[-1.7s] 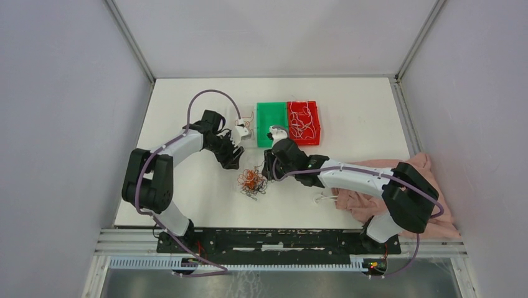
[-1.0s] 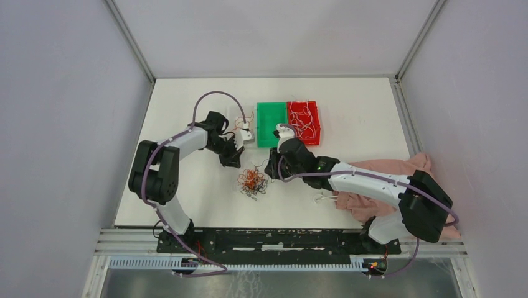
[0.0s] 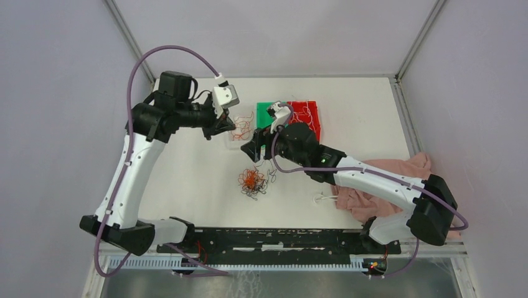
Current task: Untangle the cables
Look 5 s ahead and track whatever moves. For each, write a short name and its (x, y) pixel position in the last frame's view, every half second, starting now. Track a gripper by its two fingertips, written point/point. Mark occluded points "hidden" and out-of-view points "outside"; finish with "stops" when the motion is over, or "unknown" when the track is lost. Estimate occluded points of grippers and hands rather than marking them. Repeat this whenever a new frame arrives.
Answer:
white cable: (266, 164) (276, 132) (286, 107) (298, 116) (299, 116) (300, 116) (302, 119) stops
robot's left gripper: (235, 127)/(235, 127) (236, 129)/(236, 129) (226, 134)/(237, 154) (223, 131)/(236, 151) (223, 132)/(236, 152) (223, 132)/(236, 152) (223, 132)/(236, 152) (225, 138)/(237, 157) (235, 167)/(240, 178) (239, 173)/(242, 180) (242, 177)/(242, 177)
robot's right gripper: (242, 146)/(257, 138) (249, 133)/(249, 133) (297, 104)/(297, 104) (311, 109)/(311, 109) (304, 112)/(304, 112) (304, 109)/(304, 109) (306, 120)/(317, 121) (298, 109)/(308, 110) (273, 155)/(282, 153) (272, 160)/(280, 159) (274, 160)/(282, 158)

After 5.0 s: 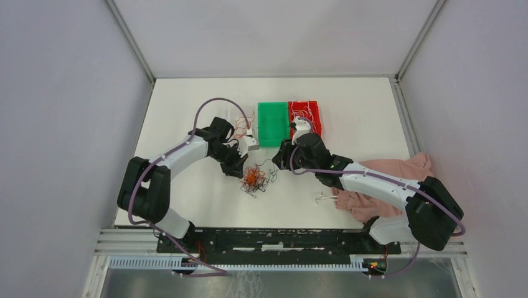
orange cable: (252, 176) (248, 168) (245, 162) (246, 159) (248, 156) (251, 152) (254, 141) (245, 119) (243, 119) (238, 106) (227, 79)
orange cable: (252, 178) (249, 170) (247, 164) (247, 162) (252, 165) (256, 169) (257, 174) (253, 168) (247, 170) (251, 172) (255, 186)
orange cable: (252, 178) (249, 170) (247, 164) (247, 163) (252, 166) (256, 170) (257, 174) (253, 168) (247, 170) (251, 173) (255, 187)
thin black cable: (252, 184) (248, 177) (245, 173) (248, 172) (254, 173) (260, 175) (249, 174) (241, 166) (239, 165) (241, 166) (249, 171)
black cable bundle: (262, 179) (256, 175) (251, 173) (254, 172) (260, 174) (266, 175) (265, 181) (254, 170) (249, 170) (252, 172) (263, 175)
robot's left gripper: (242, 177)/(242, 177) (240, 159)/(240, 159) (242, 159)/(242, 159) (242, 163)/(242, 163) (247, 157)/(247, 157) (249, 142)/(249, 142) (244, 110)/(244, 110) (233, 78)/(233, 78) (234, 83)/(234, 83) (225, 72)/(225, 72) (207, 50)/(207, 50)
robot's right gripper: (273, 159)/(282, 157) (251, 159)/(262, 152) (240, 162)/(251, 152) (245, 154)/(257, 145) (240, 149)/(253, 142) (251, 161)/(264, 155) (260, 168)/(272, 163) (263, 171)/(275, 166) (237, 144)/(250, 131) (235, 148)/(244, 141) (254, 163)/(261, 159)

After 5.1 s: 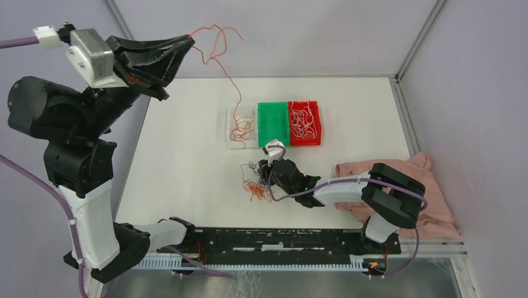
orange cable: (224, 72) (199, 70) (240, 90) (243, 95) (245, 101) (245, 115) (243, 125) stops
robot's left gripper: (191, 36)/(191, 36) (189, 29)/(189, 29) (228, 64)/(228, 64) (237, 63)/(237, 63) (241, 67)/(241, 67) (244, 100)/(244, 100) (248, 115)/(248, 115) (250, 116)/(250, 116) (242, 115)/(243, 116) (236, 99)/(251, 114) (220, 96)/(237, 111)
robot's right gripper: (258, 169)/(266, 164) (259, 168)/(272, 162) (258, 142)/(273, 137) (272, 137)/(287, 134) (278, 141)/(293, 138) (280, 140)/(294, 138) (283, 140)/(297, 138) (284, 140)/(297, 139) (283, 143)/(296, 141) (279, 147)/(292, 144) (263, 172)/(273, 164)

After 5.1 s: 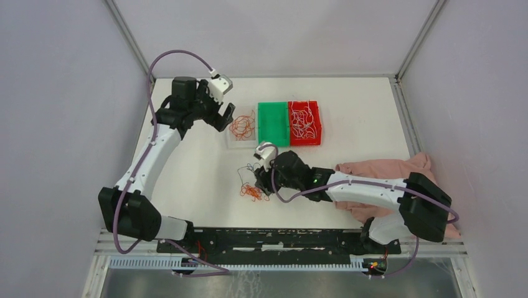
orange cable: (254, 193) (252, 192) (253, 183) (252, 178) (250, 174) (247, 171) (245, 168) (242, 165) (240, 161) (240, 150) (238, 144)
orange cable: (254, 193) (252, 192) (253, 184) (252, 178) (250, 175) (247, 173) (245, 170) (242, 167) (240, 163) (240, 152) (238, 148)
robot's left gripper: (215, 104)/(232, 119) (215, 114)/(230, 128) (220, 123)/(232, 138) (232, 151)/(235, 166) (235, 168)/(236, 177) (237, 167)/(239, 179) (241, 155)/(243, 169) (244, 159)/(244, 159) (244, 155)/(244, 155) (241, 140)/(241, 140) (240, 138)/(240, 138)
robot's right gripper: (256, 185)/(263, 176) (249, 192)/(254, 185) (250, 177)/(250, 177) (247, 164)/(247, 164) (245, 158)/(245, 158) (244, 156)/(244, 156) (242, 153)/(242, 153) (235, 152)/(235, 152) (242, 152)/(249, 147) (254, 157)/(264, 148) (233, 143)/(245, 135)

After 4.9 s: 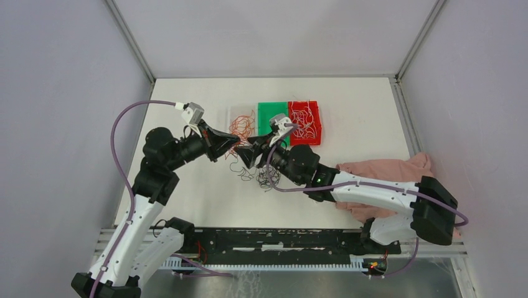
orange cable: (238, 145) (242, 142) (239, 131) (206, 104) (215, 118) (226, 133) (224, 139) (234, 150) (228, 153) (229, 147) (231, 140)
orange cable: (238, 148) (243, 146) (243, 138) (204, 113) (213, 127) (223, 141) (225, 147) (233, 158) (223, 160) (223, 157) (238, 154)
thin black cable: (243, 171) (252, 170) (262, 175) (266, 183) (253, 186) (239, 189) (233, 190) stops
robot's left gripper: (239, 137)/(239, 137) (243, 137)/(243, 137) (230, 117)/(230, 117) (210, 85)/(210, 85) (233, 122)/(233, 122) (233, 129)/(233, 129) (237, 138)/(237, 138) (240, 144)/(240, 144) (242, 143)/(242, 143) (245, 135)/(245, 135) (238, 130)/(238, 130)
robot's right gripper: (235, 146)/(248, 138) (236, 145)/(246, 140) (252, 162)/(252, 162) (263, 177)/(273, 173) (248, 135)/(263, 125) (234, 136)/(248, 124) (235, 134)/(248, 124) (234, 135)/(245, 125) (218, 146)/(228, 134) (214, 152)/(225, 143) (222, 160)/(232, 153)

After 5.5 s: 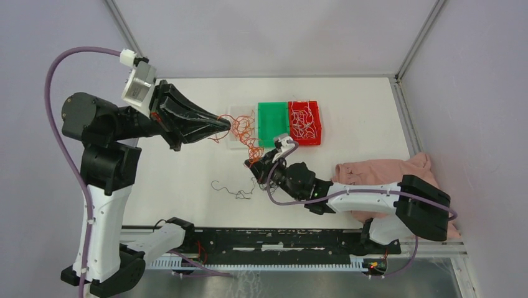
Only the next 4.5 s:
orange cable: (233, 133) (226, 127) (226, 125) (224, 132) (229, 135) (232, 136) (230, 134) (227, 131) (219, 130) (197, 131)
orange cable: (254, 151) (237, 149) (234, 151) (223, 166) (234, 169) (239, 170) (239, 169) (238, 167) (239, 173) (246, 205)
robot's left gripper: (230, 122)/(230, 122) (221, 103)/(221, 103) (230, 112)/(230, 112) (231, 115)/(231, 115) (231, 118)/(231, 118) (232, 119)/(232, 119) (231, 120)/(231, 120) (231, 117)/(231, 117) (227, 111)/(227, 111) (220, 95)/(220, 95)
robot's right gripper: (246, 160)/(246, 160) (255, 165)/(267, 158) (245, 131)/(257, 116) (224, 144)/(233, 129) (246, 142)/(257, 126) (232, 152)/(237, 135) (220, 144)/(223, 138) (212, 150)/(214, 147) (219, 159)/(221, 157) (231, 172)/(233, 170)

